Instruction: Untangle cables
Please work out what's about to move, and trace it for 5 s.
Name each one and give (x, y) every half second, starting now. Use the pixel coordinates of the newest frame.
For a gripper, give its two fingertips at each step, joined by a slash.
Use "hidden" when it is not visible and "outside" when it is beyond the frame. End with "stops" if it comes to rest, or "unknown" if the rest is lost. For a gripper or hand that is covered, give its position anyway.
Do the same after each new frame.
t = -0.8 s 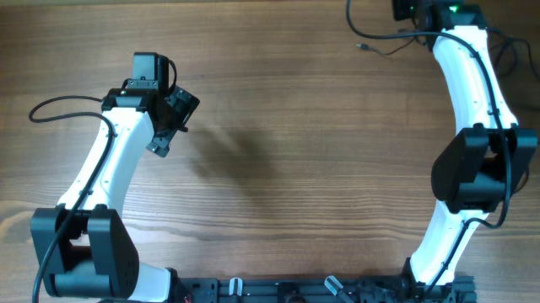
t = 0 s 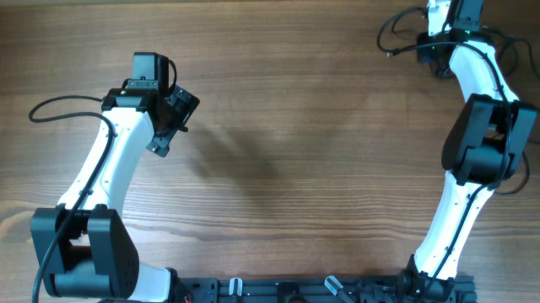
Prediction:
thin black cable: (429, 46) (429, 46) (429, 46) (427, 49) (425, 51) (424, 51) (423, 51) stops
robot's right gripper: (419, 45)/(435, 42) outside outside (442, 38)/(507, 26) (445, 138)/(526, 118) (442, 228)/(534, 200) (440, 233)/outside (396, 183)/(462, 160) (375, 160)/(423, 146) stops

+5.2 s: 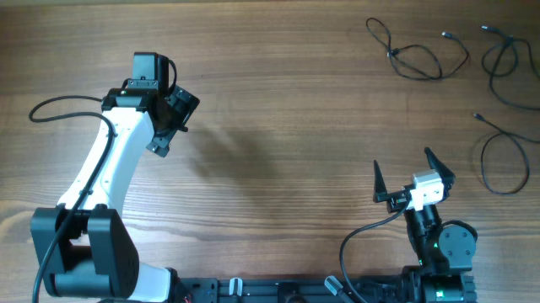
robot's left gripper: (167, 142)/(189, 108) (167, 142)/(189, 108) (167, 142)/(189, 108) (167, 141)/(190, 107) (149, 157)/(175, 118) (146, 209)/(170, 185) (150, 166)/(186, 160) (157, 161)/(198, 161) (161, 158)/(205, 165) stops
robot's right gripper: (375, 161)/(422, 148) (386, 156)/(433, 151) stops

